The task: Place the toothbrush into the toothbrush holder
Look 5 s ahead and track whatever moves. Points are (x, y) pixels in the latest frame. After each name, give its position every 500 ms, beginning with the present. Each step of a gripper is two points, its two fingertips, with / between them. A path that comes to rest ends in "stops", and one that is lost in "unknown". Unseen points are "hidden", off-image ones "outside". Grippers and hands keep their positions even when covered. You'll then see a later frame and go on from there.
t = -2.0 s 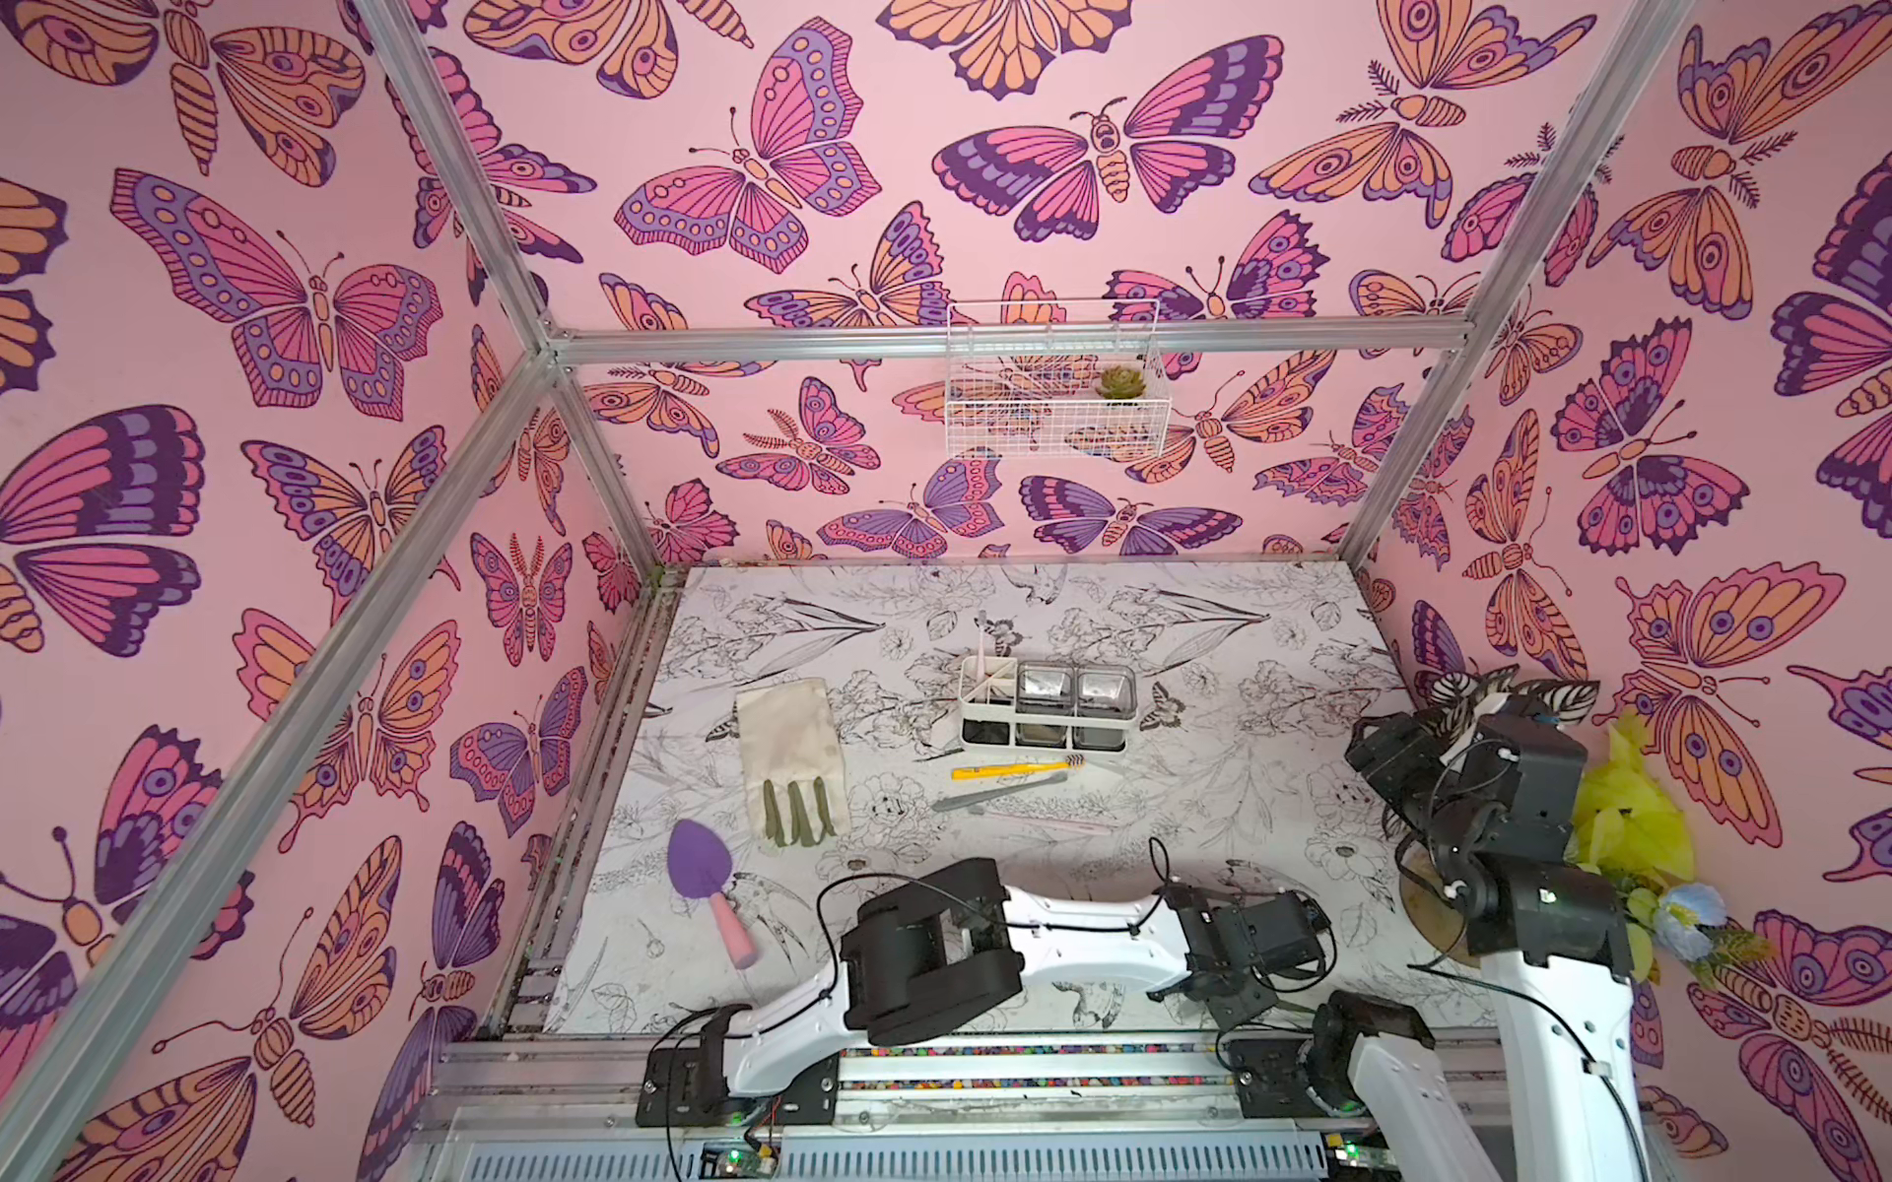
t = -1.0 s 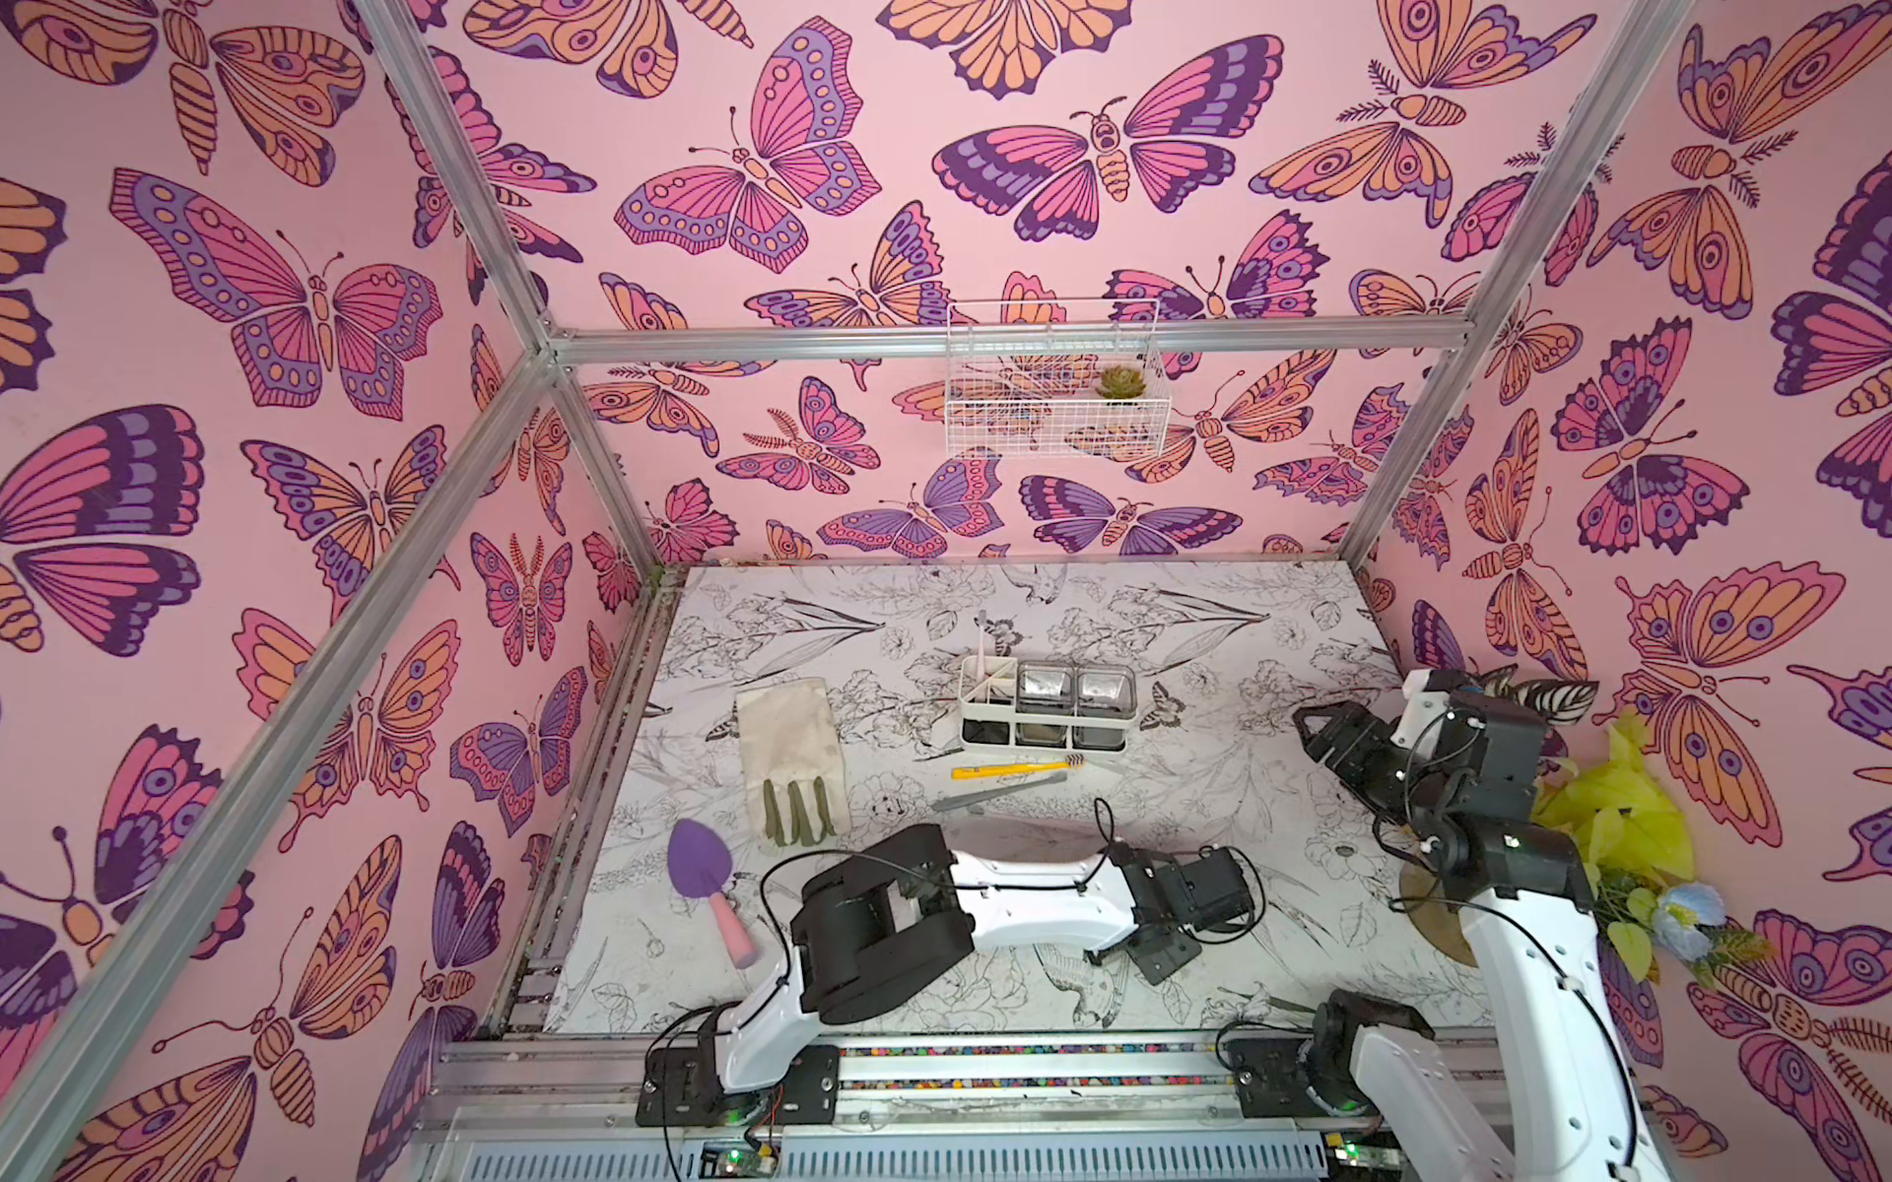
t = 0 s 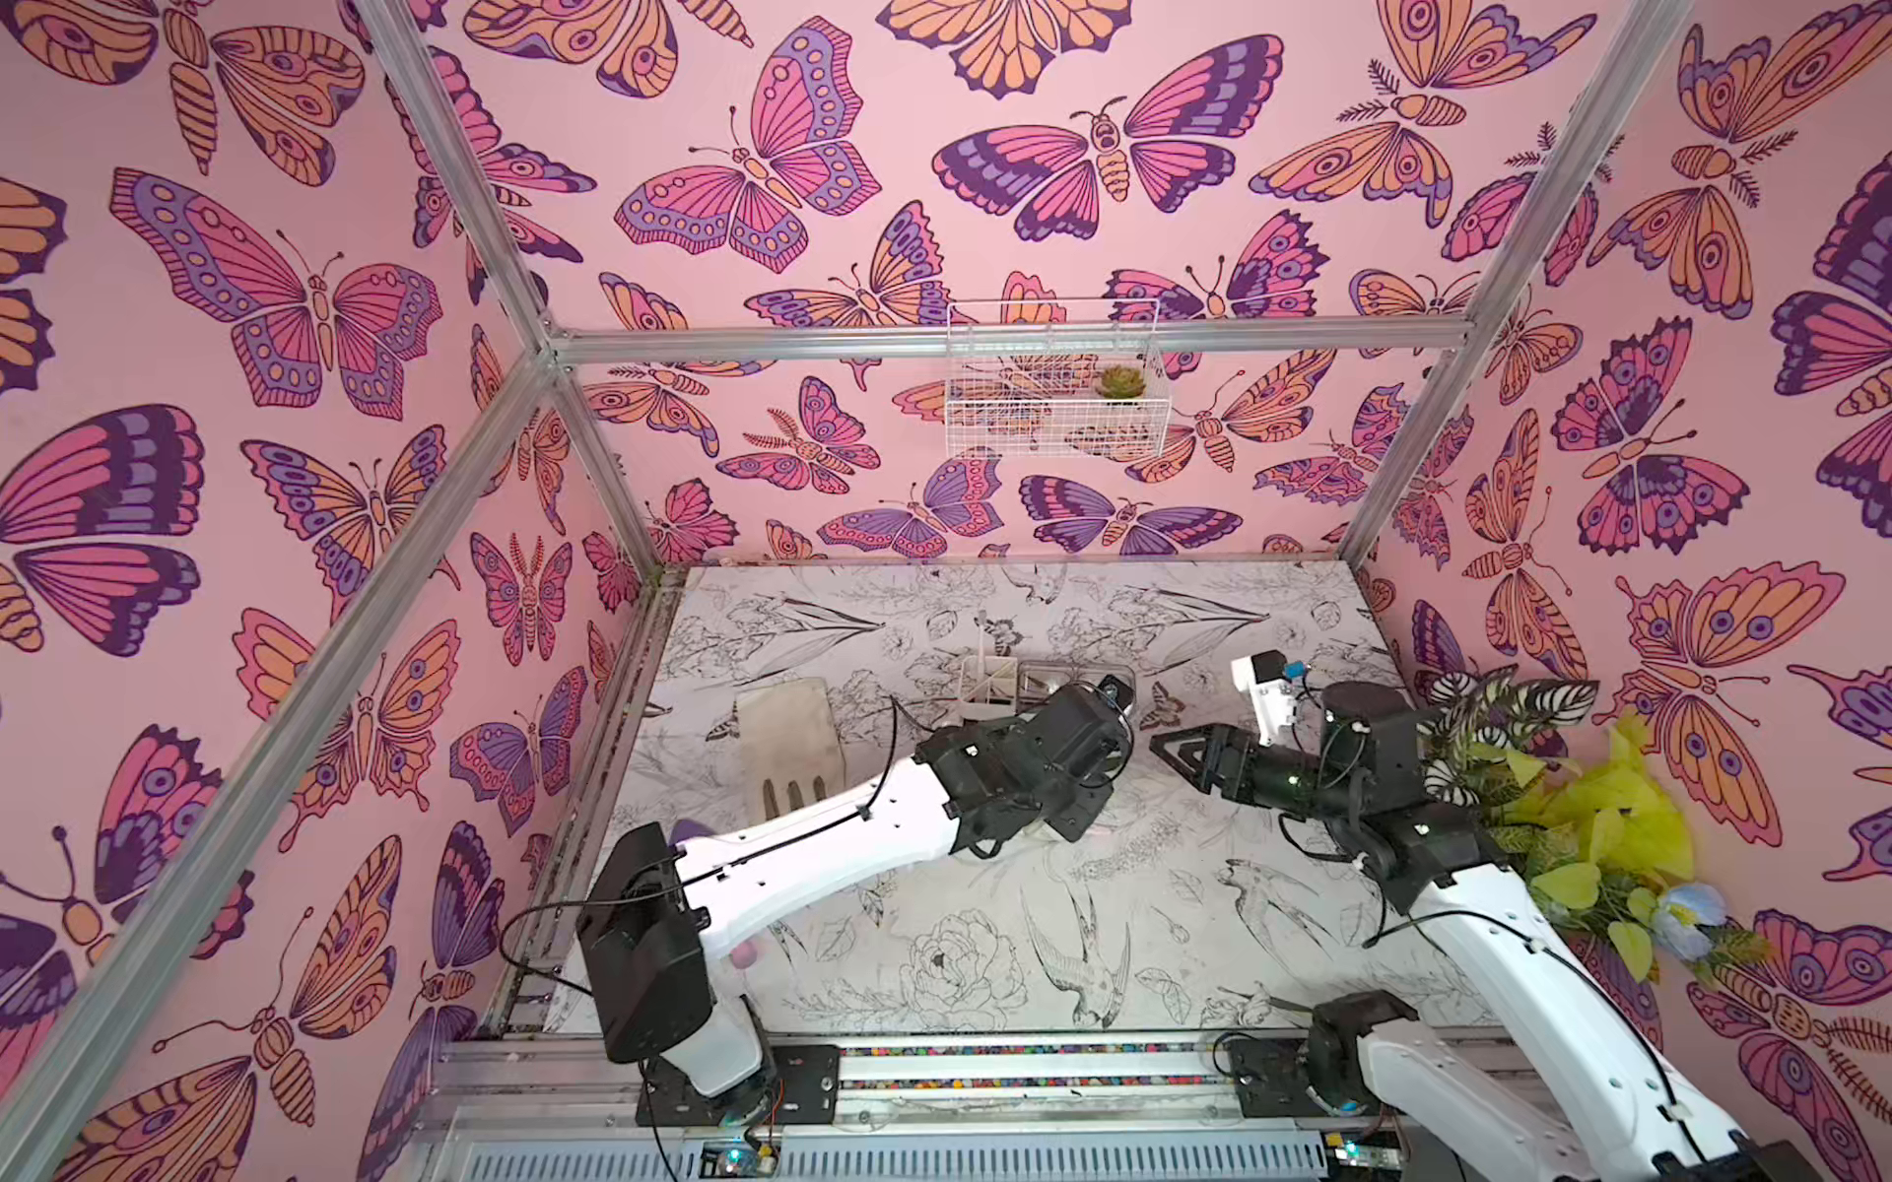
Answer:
pale pink-white toothbrush: hidden hidden hidden hidden hidden hidden (1055, 697) (1024, 672) (1005, 642) stops
left gripper: (1094, 783)/(1100, 789) (1094, 783)/(1100, 789) (1096, 781)/(1102, 787) (1104, 778)/(1110, 784) (1106, 775)/(1116, 785) (1024, 775)/(1044, 788) (922, 777)/(953, 791) (898, 796)/(930, 810) (906, 798)/(936, 815) stops
right gripper: (1150, 739)/(1177, 771) (1138, 727)/(1165, 759) (1131, 720)/(1155, 752) (1134, 716)/(1146, 739) (1140, 717)/(1144, 731) (1113, 677)/(1116, 689) (1077, 625)/(1080, 637) (1027, 599)/(1030, 609) (1015, 559)/(1018, 568) (1021, 550)/(1024, 558) (1028, 551)/(1031, 560)

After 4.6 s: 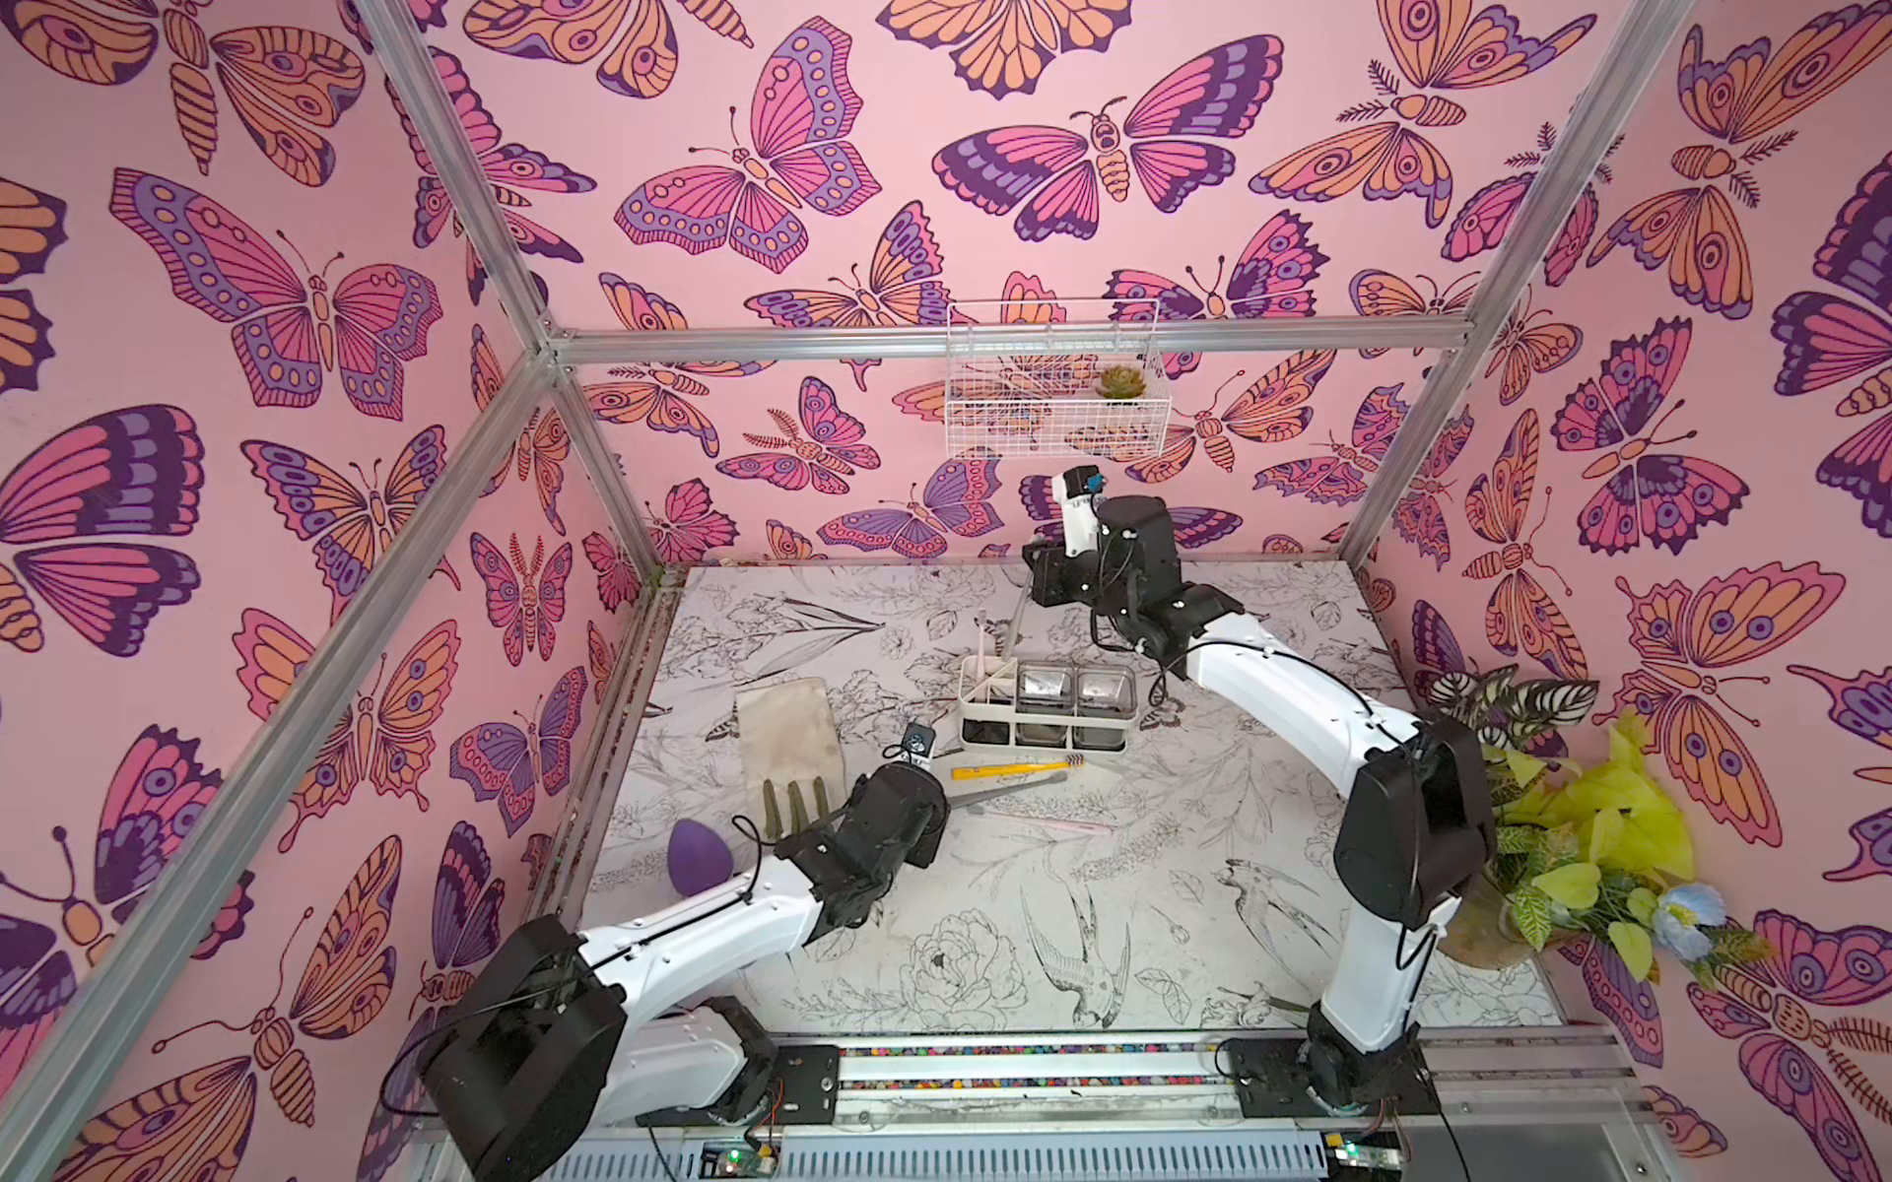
pale pink-white toothbrush: (1008, 635) (1015, 637) (1021, 638) (1023, 636) (1023, 633) (1011, 637) (992, 655) (984, 671) stops
right gripper: (1023, 550)/(1026, 558) (1030, 551)/(1033, 560) (1036, 552)/(1039, 561) (1038, 553)/(1041, 561) (1036, 551)/(1039, 560) (1028, 555)/(1031, 564) (1005, 572)/(1008, 581) (992, 593)/(995, 602) (992, 609)/(995, 618) (989, 618)/(992, 627) (987, 631)/(994, 645)

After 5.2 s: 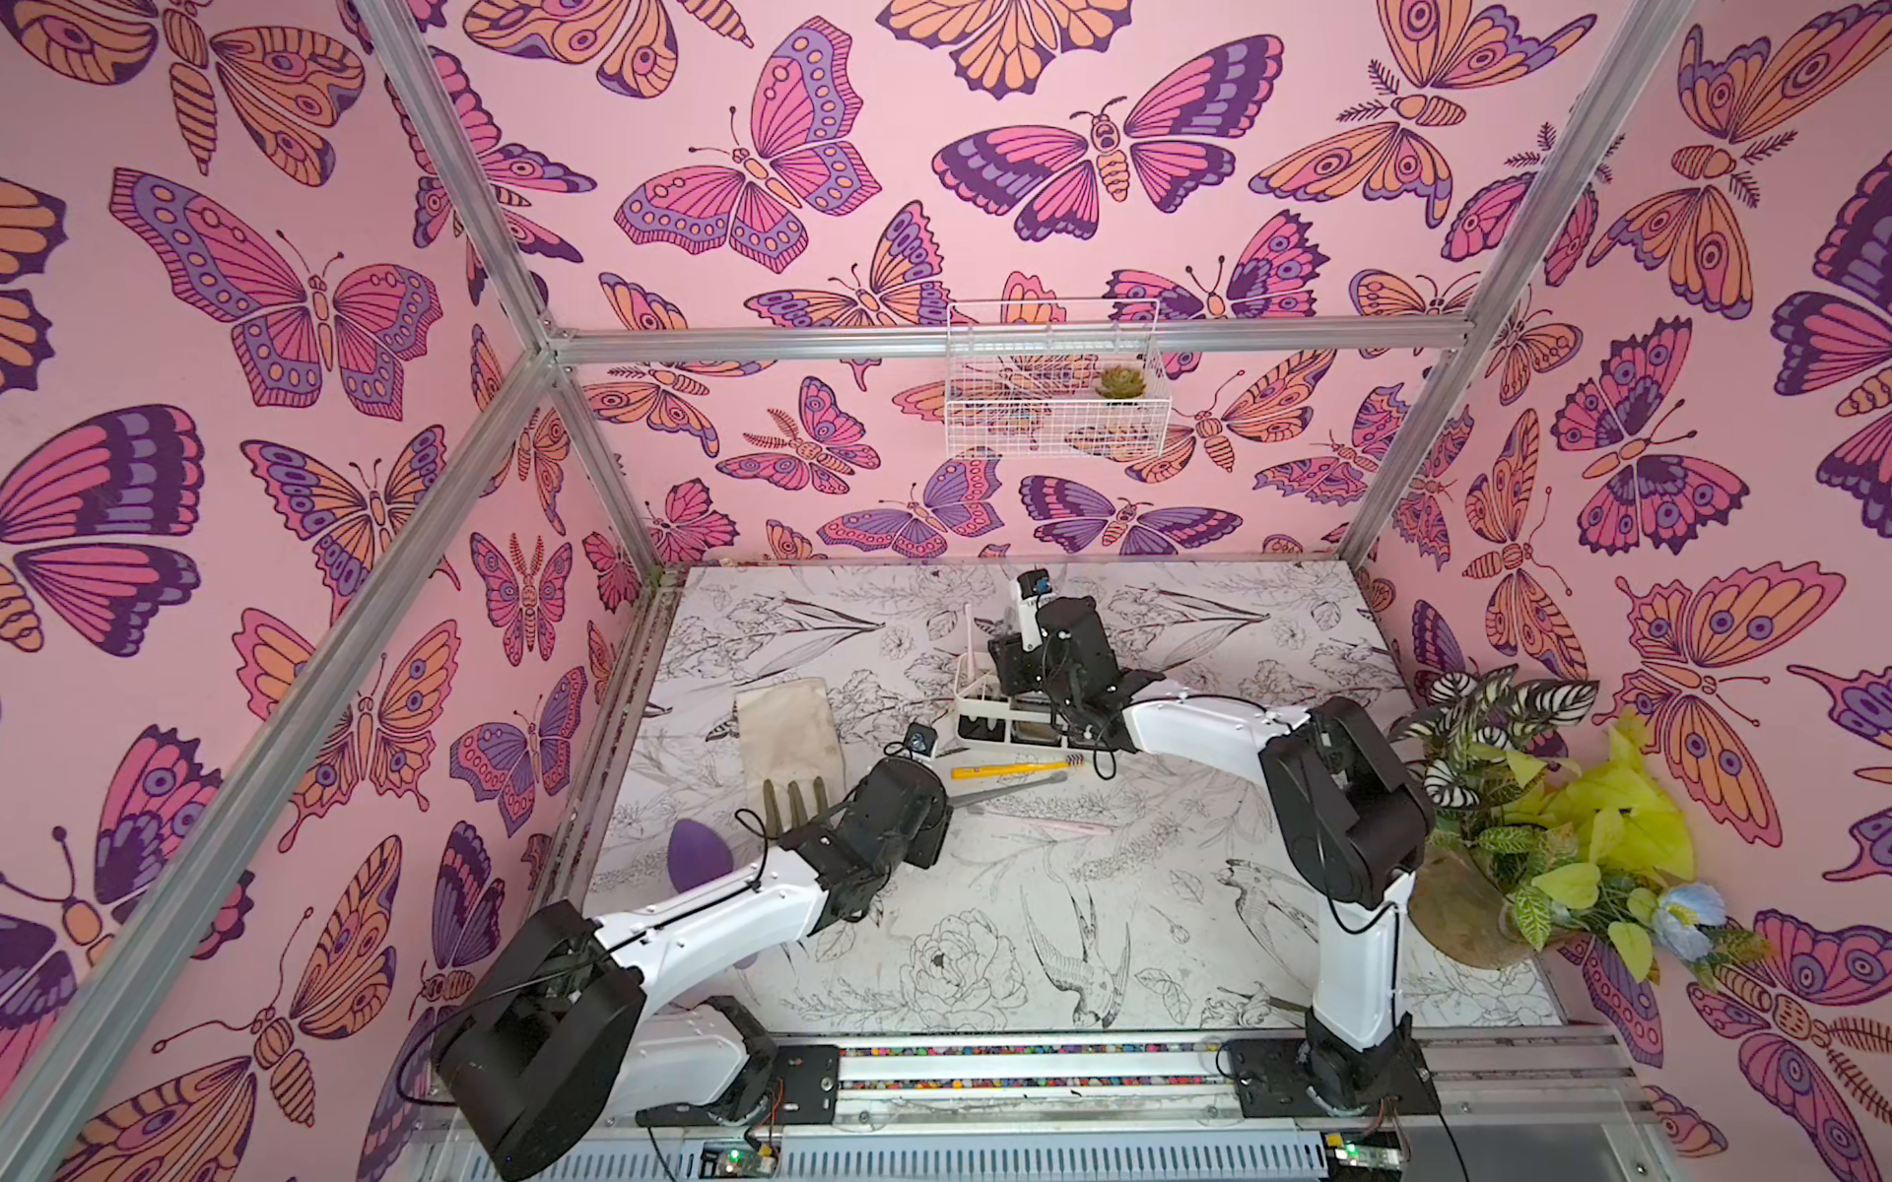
left gripper: (913, 798)/(943, 816) (925, 798)/(955, 819) (968, 773)/(995, 797) (1006, 766)/(1031, 794) (1023, 768)/(1044, 798) (1026, 771)/(1044, 795) (1032, 777)/(1041, 786) (1025, 788)/(1034, 797) (1023, 780)/(1032, 789) stops
right gripper: (987, 638)/(996, 656) (1020, 615)/(1029, 641) (1123, 674)/(1130, 707) (1179, 717)/(1187, 752) (1194, 742)/(1206, 777) (1203, 748)/(1215, 783) (1206, 748)/(1218, 783) (1198, 756)/(1212, 791) (1159, 771)/(1186, 810) (1130, 756)/(1164, 798) (1117, 748)/(1156, 792)

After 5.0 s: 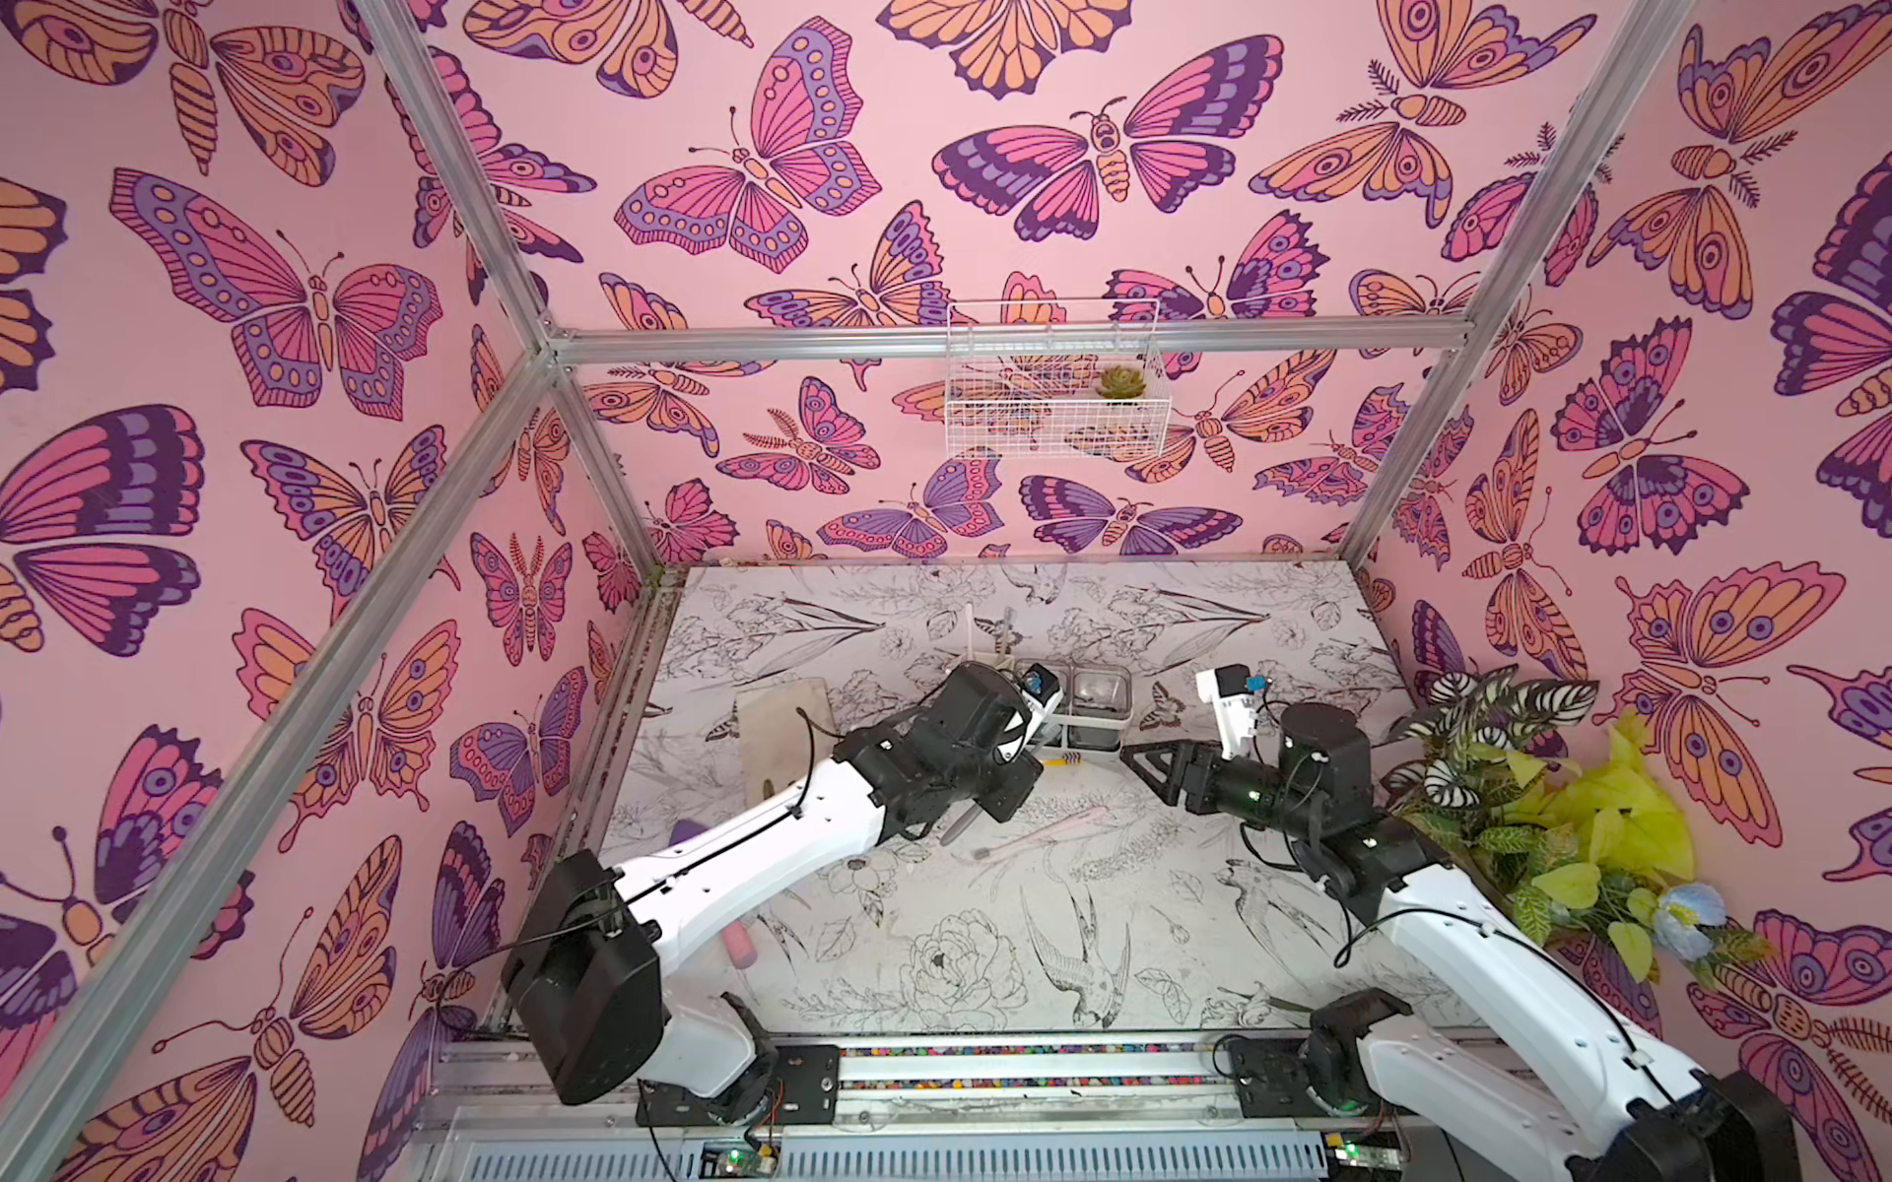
grey toothbrush: (984, 804) (993, 798) (1014, 801) (1024, 808) (1052, 807) (1058, 804) (1054, 749) (1031, 659) (1014, 611) (1000, 614) (991, 640)
left gripper: (1017, 768)/(1026, 777) (1023, 762)/(1032, 771) (1044, 765)/(1053, 774) (1061, 775)/(1070, 784) (1074, 777)/(1083, 786) (1067, 772)/(1087, 788) (981, 769)/(1010, 787) (916, 778)/(949, 793) (891, 795)/(924, 807) stops
right gripper: (1117, 748)/(1156, 792) (1103, 754)/(1144, 795) (1079, 759)/(1123, 801) (1076, 752)/(1116, 793) (1090, 743)/(1112, 775) (1096, 739)/(1107, 759) (1083, 673)/(1089, 686) (1051, 586)/(1057, 598) (1029, 540)/(1035, 552) (1003, 543)/(1009, 554) (980, 569)/(986, 578)

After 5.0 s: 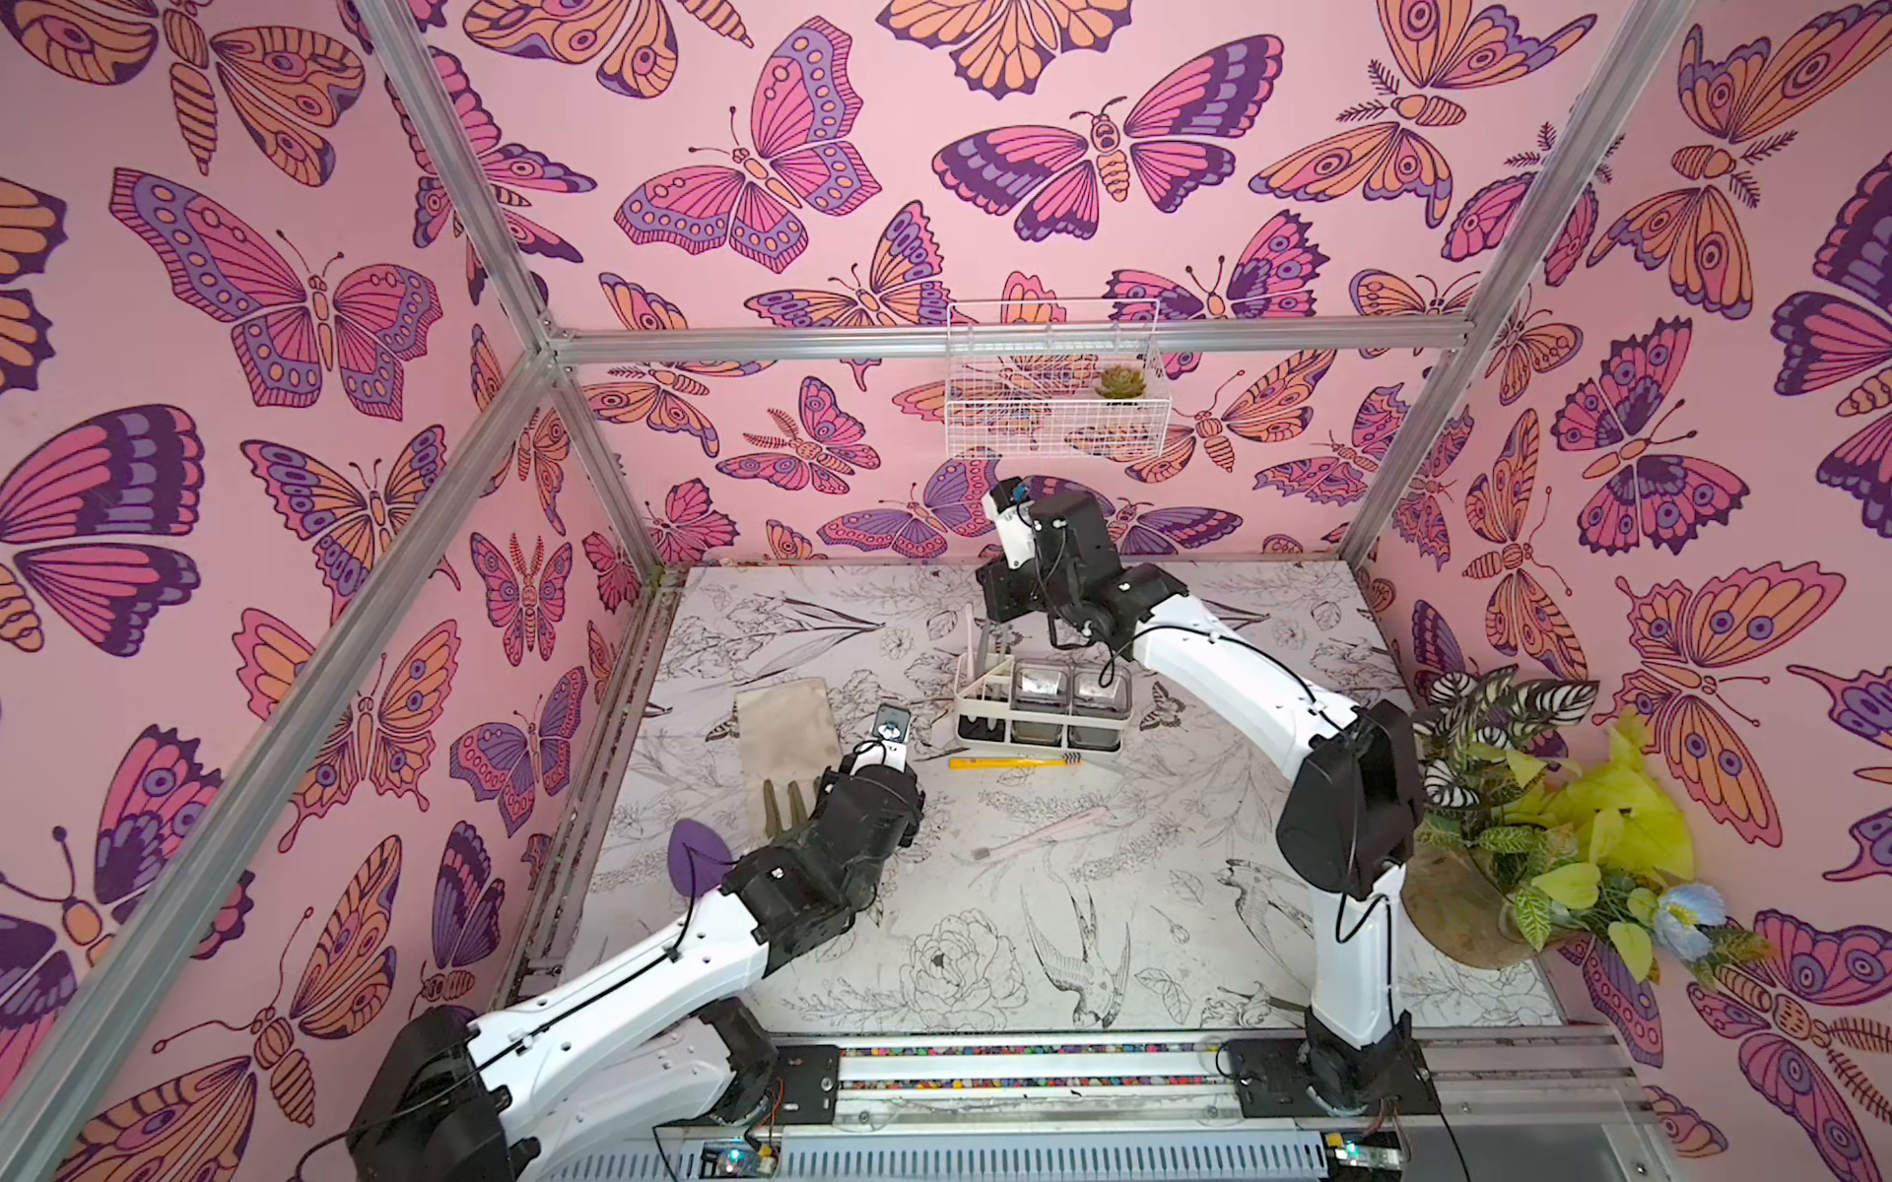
left gripper: (884, 798)/(919, 807) (887, 798)/(922, 807) (887, 798)/(922, 807) (889, 798)/(924, 807) (891, 798)/(927, 807) (893, 798)/(928, 807) (895, 790)/(931, 798) (920, 763)/(956, 770) (963, 729)/(999, 737) (955, 711)/(990, 721) (955, 742)/(987, 757)
right gripper: (979, 570)/(984, 579) (979, 591)/(984, 600) (979, 594)/(984, 603) (975, 606)/(981, 614) (974, 615)/(981, 626) (981, 615)/(992, 634) (1013, 616)/(1025, 644) (1052, 657)/(1064, 687) (1071, 713)/(1083, 742) (1081, 722)/(1092, 752) (1104, 743)/(1116, 772)

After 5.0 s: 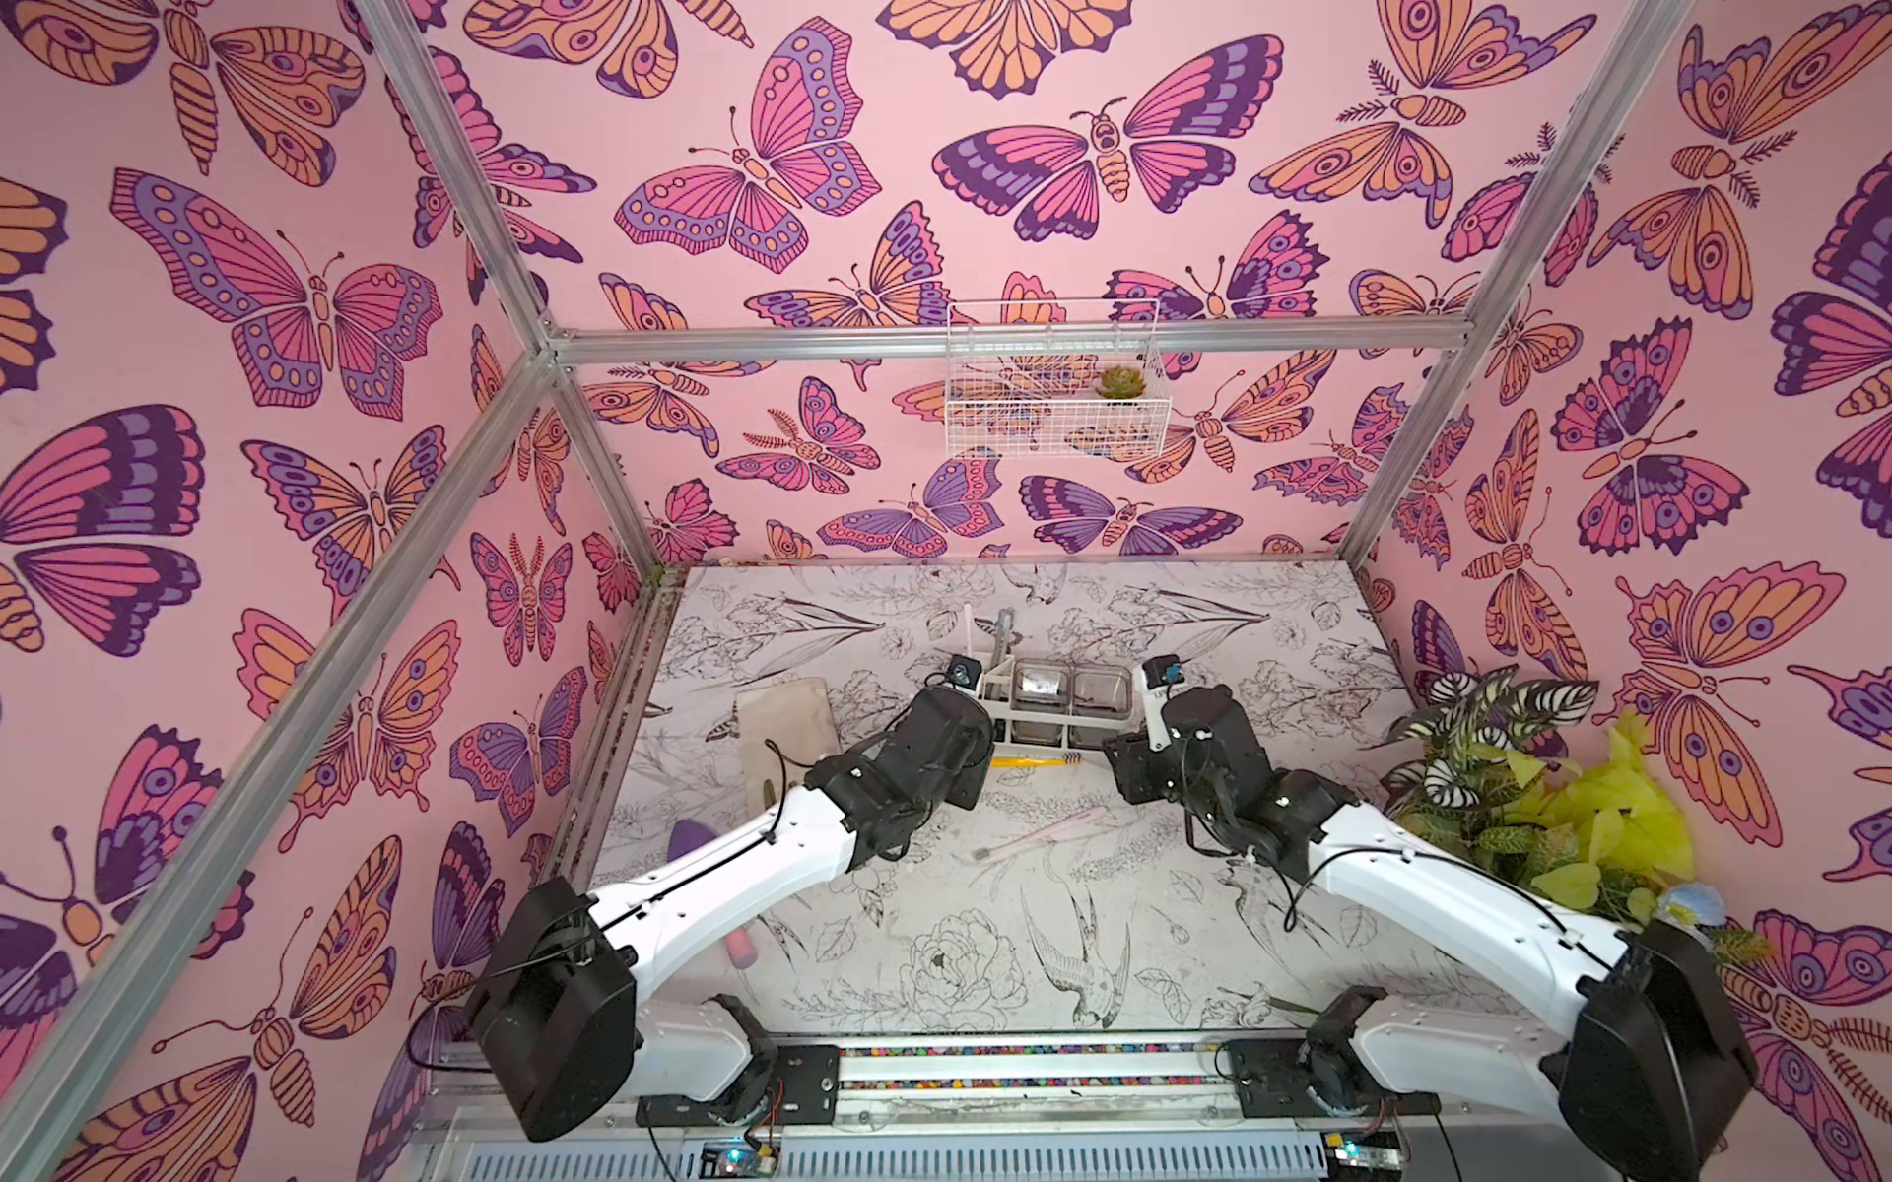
yellow toothbrush: (1014, 762) (1014, 762) (1014, 762) (1014, 762) (1014, 762) (1014, 763) (1019, 766) (1032, 778) (1043, 804) (1041, 807) hidden
left gripper: (955, 742)/(987, 756) (959, 750)/(987, 769) (964, 751)/(987, 774) (968, 749)/(988, 774) (970, 752)/(990, 775) (975, 758)/(992, 777) (989, 764)/(1000, 778) (1001, 787)/(1007, 796) (1011, 833)/(1020, 842) (1026, 816)/(1036, 826) (1044, 804)/(1055, 819)
right gripper: (1103, 742)/(1115, 771) (1117, 760)/(1129, 789) (1133, 763)/(1146, 795) (1148, 758)/(1162, 794) (1156, 764)/(1168, 799) (1156, 768)/(1172, 804) (1160, 769)/(1177, 808) (1166, 776)/(1184, 814) (1171, 783)/(1189, 821) stops

